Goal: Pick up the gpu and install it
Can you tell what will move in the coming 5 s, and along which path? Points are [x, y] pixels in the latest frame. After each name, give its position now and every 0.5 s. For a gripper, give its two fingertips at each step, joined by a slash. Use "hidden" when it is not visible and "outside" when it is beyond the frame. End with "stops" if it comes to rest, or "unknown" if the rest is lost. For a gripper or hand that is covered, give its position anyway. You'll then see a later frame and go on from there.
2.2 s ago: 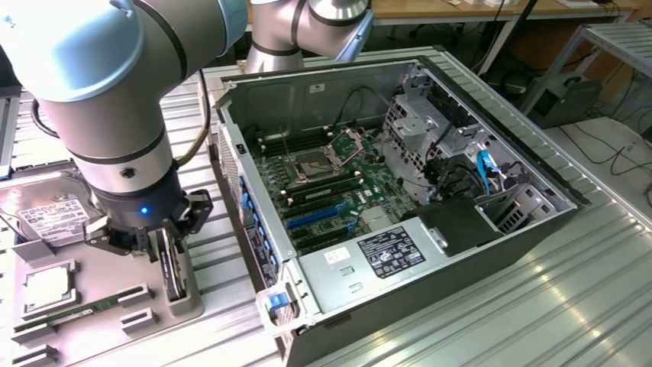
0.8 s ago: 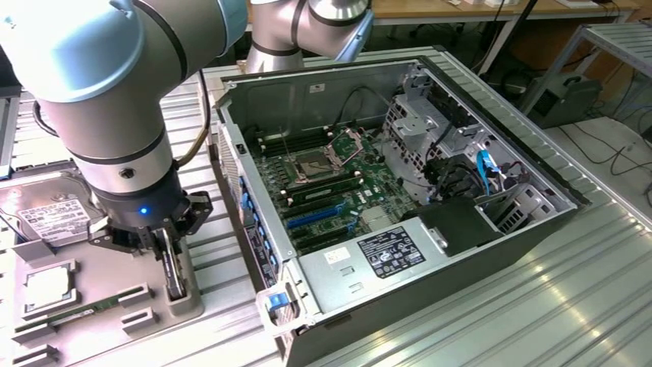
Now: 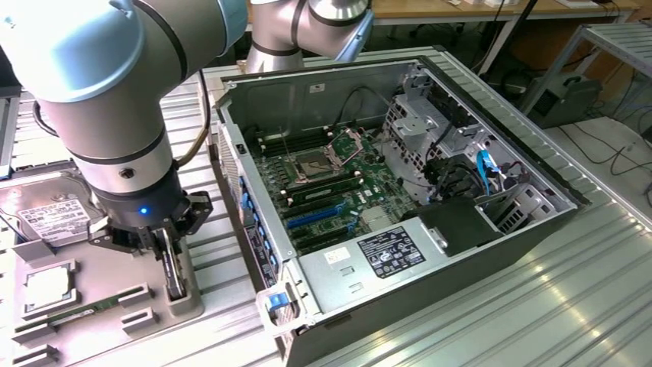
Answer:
graphics card: [169, 258] [168, 255] [166, 251] [164, 246] [161, 241] [159, 236] [156, 229] [153, 223] [150, 217] [148, 212] [146, 206]
gripper: [175, 250]/[161, 254] [174, 248]/[160, 252] [172, 243]/[158, 247] [170, 238]/[155, 242] [168, 234]/[154, 238] [167, 229]/[152, 234] [163, 220]/[148, 224] [161, 214]/[145, 219] [158, 207]/[142, 211] [156, 200]/[139, 205] [154, 196]/[137, 201]

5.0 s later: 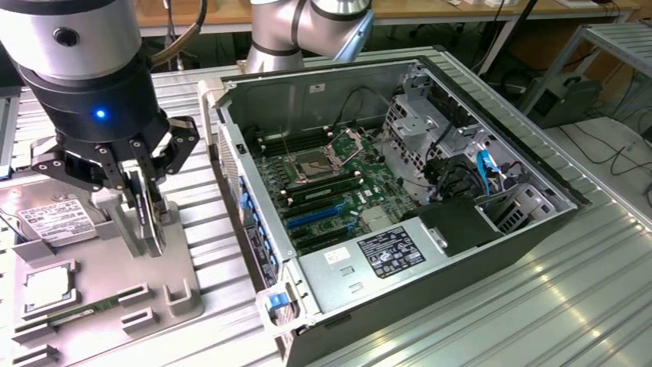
graphics card: [146, 206] [143, 202] [142, 198] [141, 194] [139, 191] [138, 187] [136, 184] [133, 178] [130, 171] [126, 163] [122, 155]
gripper: [154, 196]/[137, 201] [153, 193]/[135, 197] [152, 189]/[134, 193] [150, 185]/[132, 189] [149, 182]/[131, 187] [148, 180]/[130, 184] [147, 177]/[128, 181] [145, 172]/[126, 176] [143, 166]/[123, 170] [139, 157]/[119, 161] [135, 145]/[114, 149]

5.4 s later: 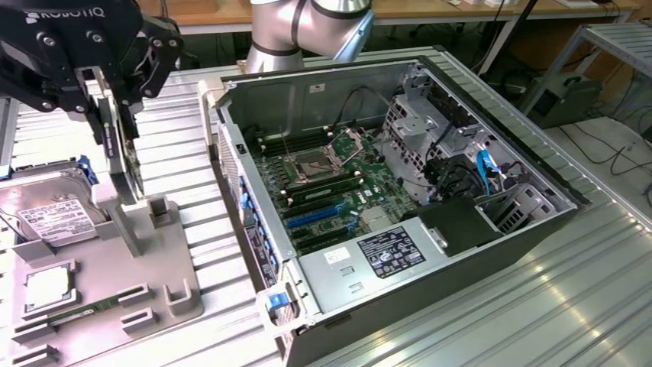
graphics card: [119, 148] [178, 135] [240, 125] [260, 122] [270, 121] [278, 119] [286, 117] [295, 116] [303, 114] [310, 113] [318, 111]
gripper: [130, 133]/[109, 137] [181, 125]/[162, 129] [248, 114]/[231, 117] [261, 112]/[245, 115] [270, 111]/[254, 113] [277, 109]/[262, 112] [286, 108]/[270, 111] [294, 107]/[279, 109] [302, 105]/[287, 108] [310, 104]/[295, 107] [318, 103]/[304, 105]

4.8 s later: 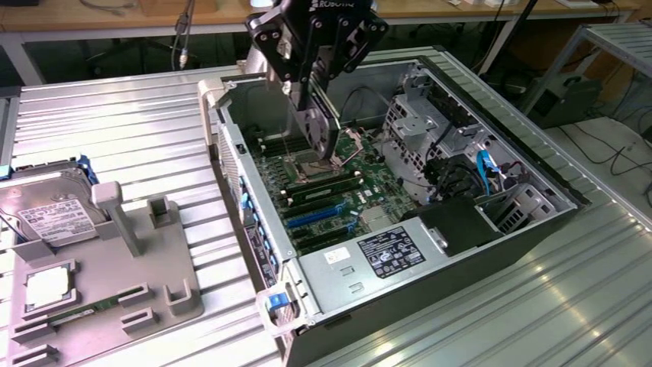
graphics card: [315, 112] [322, 110] [329, 109] [338, 107] [345, 106] [353, 105] [361, 103] [369, 101] [376, 100] [381, 99] [382, 98]
gripper: [315, 103]/[301, 106] [322, 102]/[308, 105] [330, 101]/[316, 103] [337, 100]/[324, 102] [344, 98]/[331, 101] [353, 97]/[339, 99] [361, 96]/[348, 98] [369, 94]/[357, 97] [379, 93]/[366, 95] [387, 91]/[376, 94] [388, 91]/[376, 93]

